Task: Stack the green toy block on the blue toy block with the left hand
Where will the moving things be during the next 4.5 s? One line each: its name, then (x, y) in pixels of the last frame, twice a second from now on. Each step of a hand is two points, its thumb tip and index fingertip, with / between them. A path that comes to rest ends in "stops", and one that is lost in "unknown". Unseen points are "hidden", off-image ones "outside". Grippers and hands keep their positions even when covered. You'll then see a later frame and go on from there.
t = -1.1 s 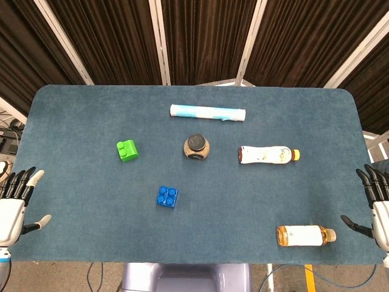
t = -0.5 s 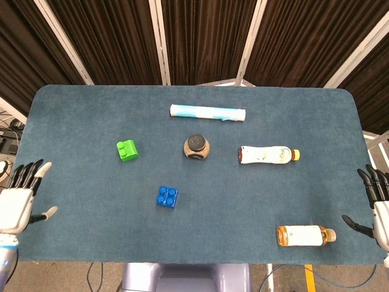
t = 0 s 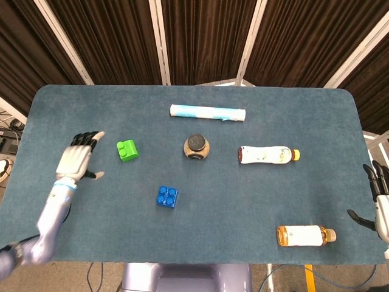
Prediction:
green toy block: (128, 150) (128, 150) (128, 151) (131, 152) (144, 162) (162, 183) (165, 197) stops
left robot hand: (103, 173)/(103, 133) (119, 165)/(120, 129) (124, 163)/(126, 133) (130, 163)/(131, 140) (143, 173)/(145, 152) (157, 195)/(165, 176) (159, 208)/(168, 192) stops

